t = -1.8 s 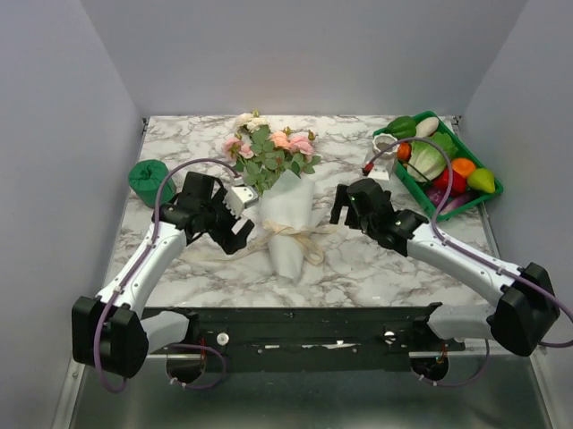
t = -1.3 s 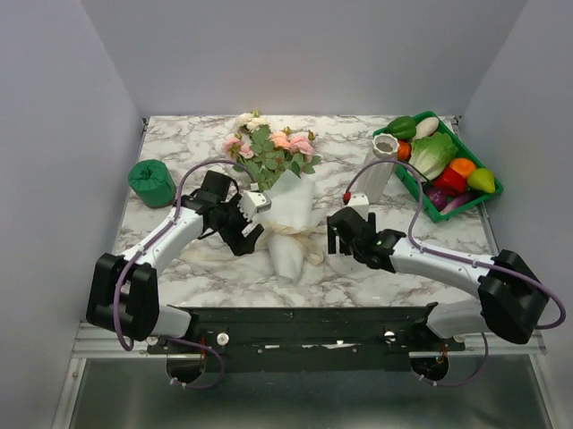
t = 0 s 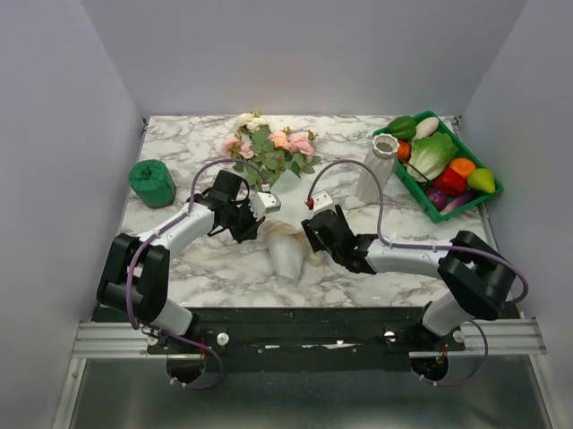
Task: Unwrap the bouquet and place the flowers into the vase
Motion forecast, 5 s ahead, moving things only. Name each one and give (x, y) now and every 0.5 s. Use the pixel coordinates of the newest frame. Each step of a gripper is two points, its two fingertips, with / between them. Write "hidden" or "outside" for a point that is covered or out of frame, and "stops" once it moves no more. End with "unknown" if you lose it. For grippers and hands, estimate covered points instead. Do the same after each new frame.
cream ribbon: (274, 242) (270, 238) (264, 236) (251, 239) (242, 242) stops
robot's left gripper: (256, 237)/(256, 237) (255, 236)/(255, 236) (233, 209)/(233, 209) (168, 211)/(168, 211) (171, 187)/(198, 203) (263, 179)/(276, 197) (285, 186)/(294, 203) (289, 185)/(298, 200) (289, 189)/(298, 204) (292, 199)/(292, 199) (291, 199)/(291, 199)
robot's right gripper: (314, 233)/(333, 224) (310, 224)/(312, 223) (334, 214)/(334, 214) (403, 208)/(404, 208) (397, 203)/(429, 215) (380, 203)/(410, 208) (371, 208)/(397, 209) (372, 209)/(393, 209) (375, 210)/(385, 210) (369, 210)/(390, 210) (368, 210)/(390, 209)

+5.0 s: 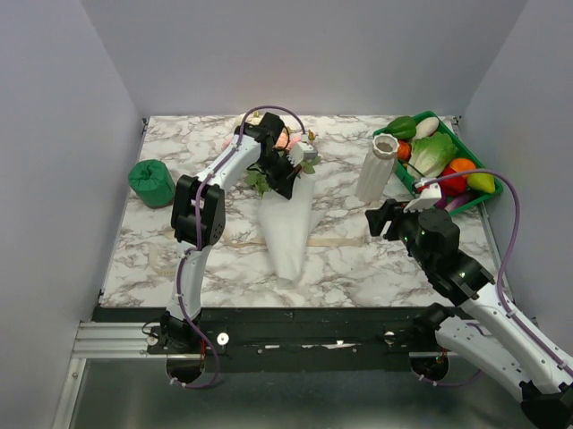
robot's left gripper: (291, 198)/(291, 198) (288, 183)/(297, 198) (287, 194)/(294, 207) (291, 198)/(291, 199) (288, 190)/(288, 190) (285, 186)/(285, 186) (265, 185)/(280, 207) (243, 201)/(254, 214) (255, 208)/(257, 212) (260, 192)/(260, 192) (294, 197)/(301, 210)
robot's right gripper: (368, 210)/(389, 209) (365, 210)/(387, 209) (364, 211)/(385, 209) (361, 211)/(381, 209) (361, 212)/(380, 209) (362, 211)/(381, 208) (362, 211)/(382, 208) (361, 210)/(380, 207) (359, 211)/(378, 208) (360, 210)/(379, 208) (364, 210)/(385, 206)

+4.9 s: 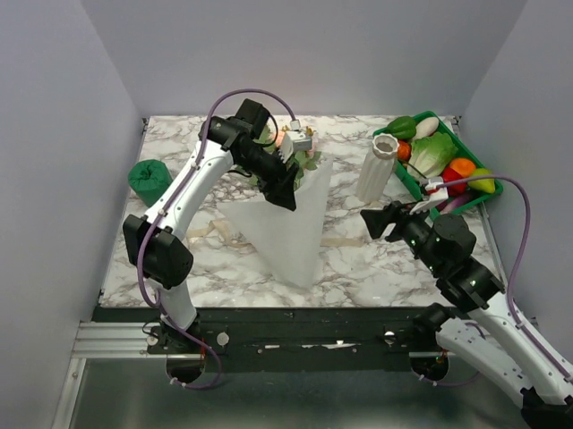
white wrapping paper: (286, 224) (299, 227) (299, 232) (299, 232) (301, 232) stops
robot's left gripper: (290, 197)/(295, 208) (319, 200)/(328, 219) (277, 179)/(294, 190) (244, 192)/(264, 196) (264, 190)/(281, 195) (316, 183)/(330, 194) (293, 207)/(305, 221) (307, 213)/(318, 229) (302, 200)/(312, 218) (266, 220)/(278, 232) (259, 213)/(272, 225)
robot's right gripper: (363, 209)/(384, 206) (372, 213)/(394, 210) (384, 213)/(407, 210) (381, 213)/(404, 211) (379, 214)/(402, 211) (389, 212)/(411, 209) (400, 210)/(423, 208) (396, 209)/(419, 207) (397, 210)/(420, 208) (391, 210)/(413, 207) (386, 212)/(408, 208)

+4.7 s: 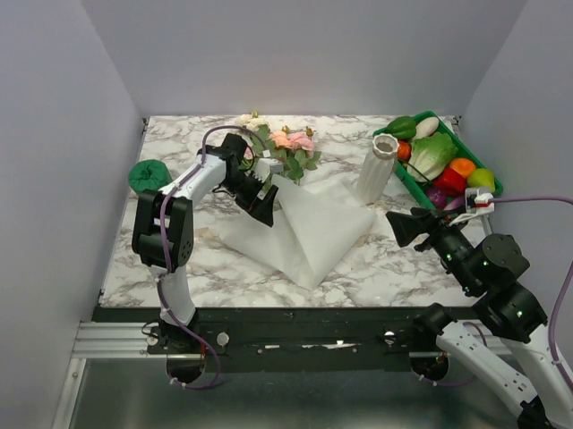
white wrapping paper: (304, 231) (304, 231) (303, 230) (312, 232) (340, 241) (337, 253) (314, 263) (305, 278) (306, 292) (304, 296) (303, 301)
robot's left gripper: (260, 213)/(273, 225) (261, 218)/(269, 226) (264, 225)/(265, 226) (280, 222)/(280, 222) (278, 250)/(278, 250) (263, 281)/(263, 281) (231, 301)/(228, 305) (233, 292)/(225, 299) (253, 252)/(244, 284) (244, 202)/(261, 225) (232, 226)/(253, 240)
robot's right gripper: (388, 211)/(410, 207) (386, 212)/(407, 208) (384, 210)/(405, 207) (390, 201)/(412, 196) (410, 185)/(434, 179) (388, 172)/(414, 168) (359, 183)/(384, 180) (332, 230)/(352, 226) (322, 265)/(340, 259) (308, 213)/(331, 208) (287, 192)/(305, 189)

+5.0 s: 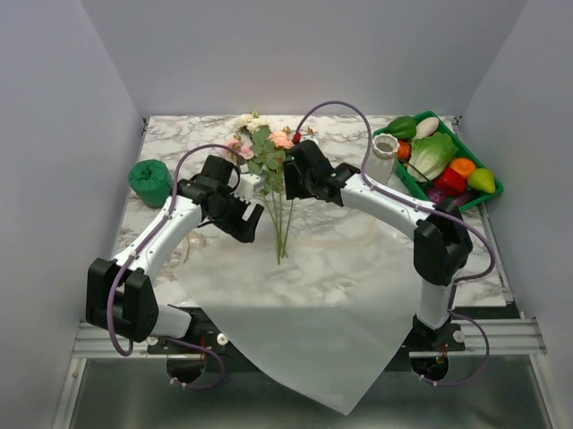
large pink rose stem: (297, 170) (297, 170) (297, 170) (295, 164) (318, 125) (376, 44) (405, 35) (412, 45) (399, 99) (394, 122) (396, 127)
robot's left gripper: (232, 226)/(253, 240) (222, 237)/(240, 250) (221, 233)/(238, 245) (221, 223)/(238, 234) (216, 193)/(238, 205) (207, 196)/(232, 209) (204, 200)/(228, 213) (201, 201)/(225, 214) (200, 200)/(224, 213) stops
robot's right gripper: (287, 192)/(305, 189) (287, 190)/(297, 189) (290, 186)/(298, 185) (292, 189)/(294, 189) (301, 145)/(302, 144) (372, 74)/(374, 74) (410, 53)/(411, 53) (399, 67)/(401, 68) (383, 102)/(407, 105) (362, 132)/(392, 134) (303, 156)/(329, 149)

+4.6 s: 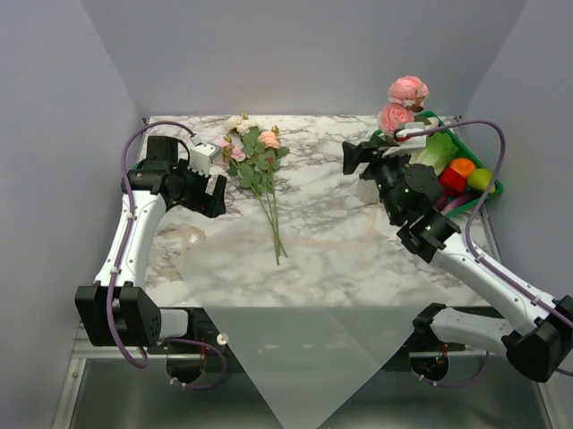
large pink rose stem: (397, 123) (396, 128) (395, 133) stops
peach rose stem: (271, 171) (271, 171) (271, 171) (271, 171) (271, 171) (271, 171) (271, 171) (271, 154) (290, 94) (384, 52) (464, 47)
robot's left gripper: (200, 198)/(225, 210) (201, 198)/(226, 209) (200, 198)/(225, 209) (197, 197)/(222, 208) (196, 197)/(221, 208) (196, 197)/(221, 208) (195, 196)/(221, 207) (194, 196)/(220, 207) (196, 198)/(221, 208) (199, 195)/(224, 204) (202, 185)/(227, 193)
robot's right gripper: (345, 142)/(376, 139) (287, 168)/(308, 160) (266, 192)/(280, 186) (273, 199)/(282, 196) (270, 195)/(278, 192) (269, 196)/(276, 193) (274, 196)/(276, 195) (283, 194)/(283, 194) (289, 128)/(289, 128) (391, 57)/(391, 57) (474, 49)/(474, 49)

